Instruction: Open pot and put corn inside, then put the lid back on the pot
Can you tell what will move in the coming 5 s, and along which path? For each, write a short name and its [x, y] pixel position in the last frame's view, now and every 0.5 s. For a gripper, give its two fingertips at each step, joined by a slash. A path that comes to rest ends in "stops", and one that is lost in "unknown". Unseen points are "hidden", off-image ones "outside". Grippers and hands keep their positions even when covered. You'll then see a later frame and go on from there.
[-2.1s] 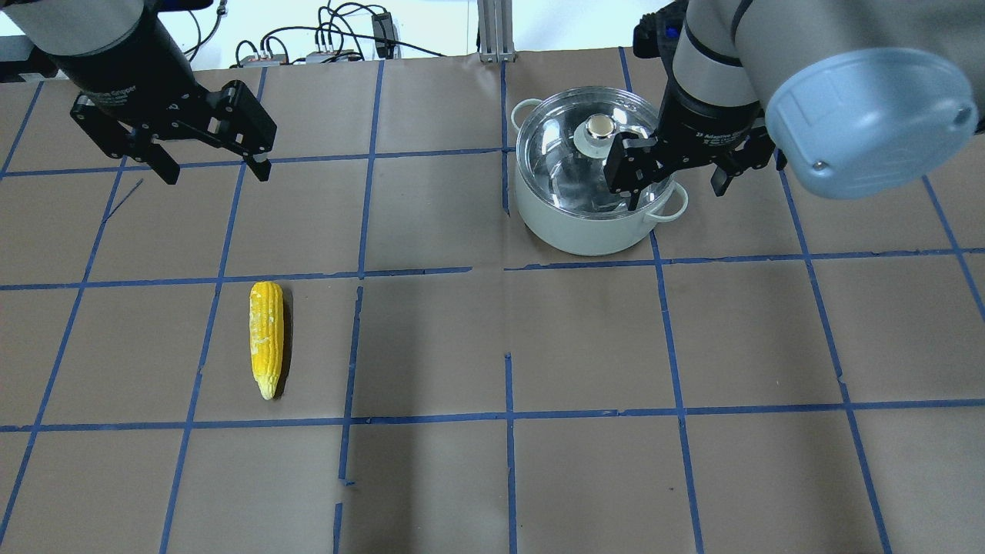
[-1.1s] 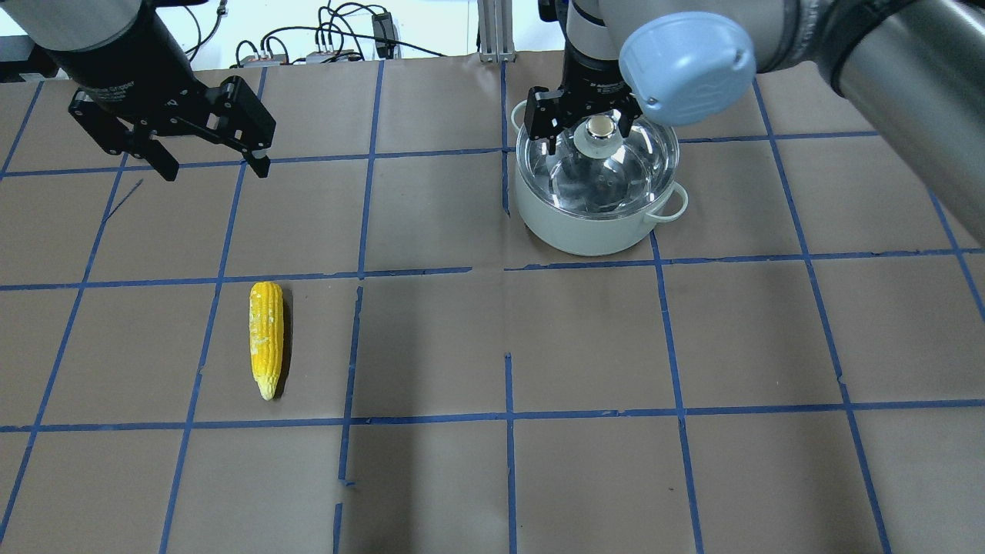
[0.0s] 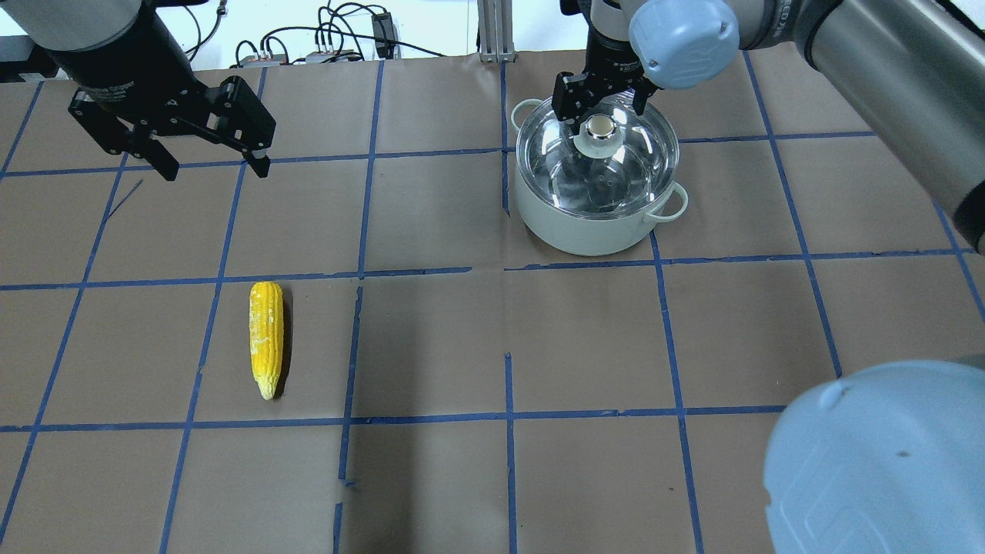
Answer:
glass pot lid: [597, 151] [597, 151] [597, 151] [597, 147] [604, 138] [634, 148] [638, 165] [640, 180] stops
yellow corn cob: [266, 339] [266, 339] [266, 339] [266, 339] [266, 339] [266, 339] [266, 339] [266, 339] [266, 339] [265, 337] [276, 314]
robot's left gripper: [178, 174]/[263, 170] [179, 176]/[263, 173] [180, 177]/[264, 174] [179, 176]/[263, 173] [178, 173]/[262, 170] [170, 192]/[250, 190] [180, 248]/[247, 243] [212, 307]/[270, 300] [235, 325]/[287, 320] [252, 324]/[275, 322] [261, 299]/[283, 296]
robot's right gripper: [576, 131]/[634, 114] [575, 136]/[632, 120] [575, 138]/[628, 123] [581, 140]/[617, 130] [587, 113]/[620, 104] [620, 130]/[658, 121] [625, 156]/[666, 148] stops

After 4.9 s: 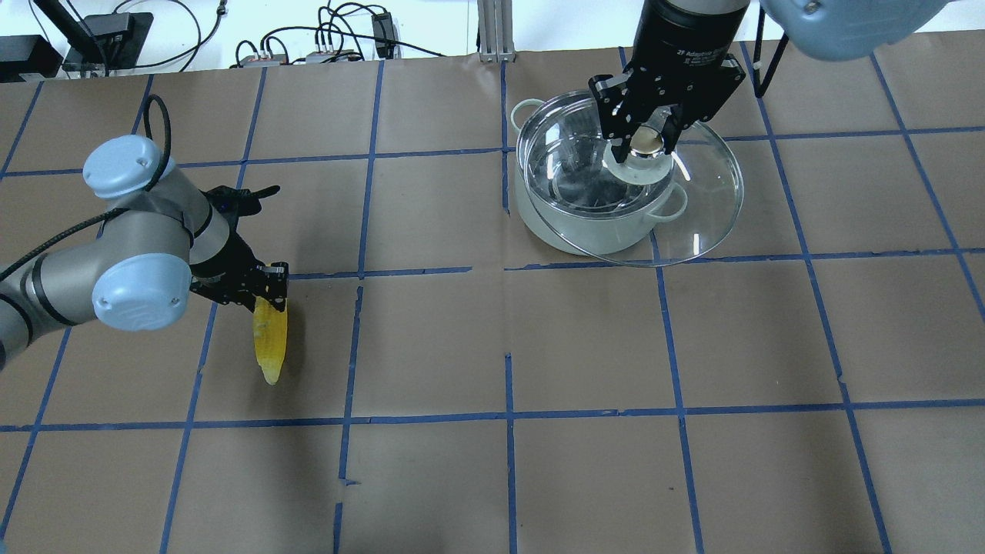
glass pot lid: [639, 180] [640, 185] [646, 197] [650, 197] [651, 195] [652, 193] [658, 190] [662, 188] [633, 149] [597, 125] [586, 125]
yellow corn cob: [269, 325] [321, 254] [418, 186] [498, 144] [542, 142] [565, 153] [584, 164] [576, 166] stops
robot's left gripper: [258, 307]/[280, 305] [307, 231]/[331, 227] [399, 161]/[424, 156] [487, 115]/[512, 109] [534, 109]/[551, 106] [551, 132]/[565, 130] [535, 130]/[586, 122] [486, 117]/[546, 111] [357, 112]/[424, 107] [228, 135]/[304, 132] [190, 147]/[273, 145]
robot's right gripper: [619, 159]/[660, 151] [622, 162]/[662, 154] [630, 182]/[670, 174] [637, 179]/[676, 171] [639, 179]/[677, 170] [638, 177]/[677, 169] [645, 175]/[684, 168] [648, 172]/[687, 165] [619, 130]/[655, 123] [584, 107]/[617, 100] [574, 111]/[605, 104]

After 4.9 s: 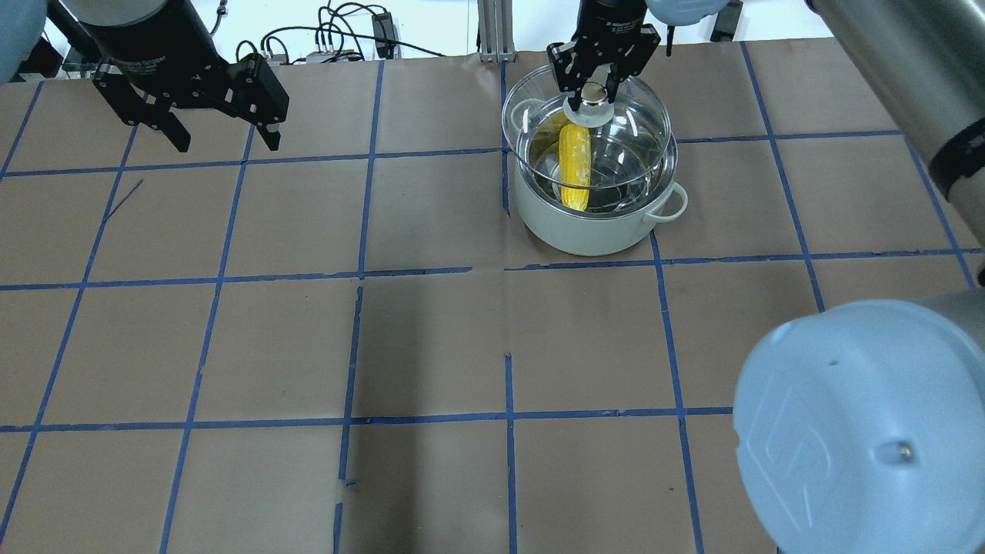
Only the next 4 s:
glass pot lid: [586, 123] [586, 134] [593, 137] [593, 140] [594, 143] [594, 146] stops
robot's right gripper: [575, 109]/[606, 102] [575, 121]/[605, 115] [583, 123]/[612, 116] [584, 127]/[613, 120] [585, 130]/[615, 123] [586, 133]/[616, 126] [587, 134]/[617, 127] [583, 133]/[621, 124] [579, 123]/[637, 109]

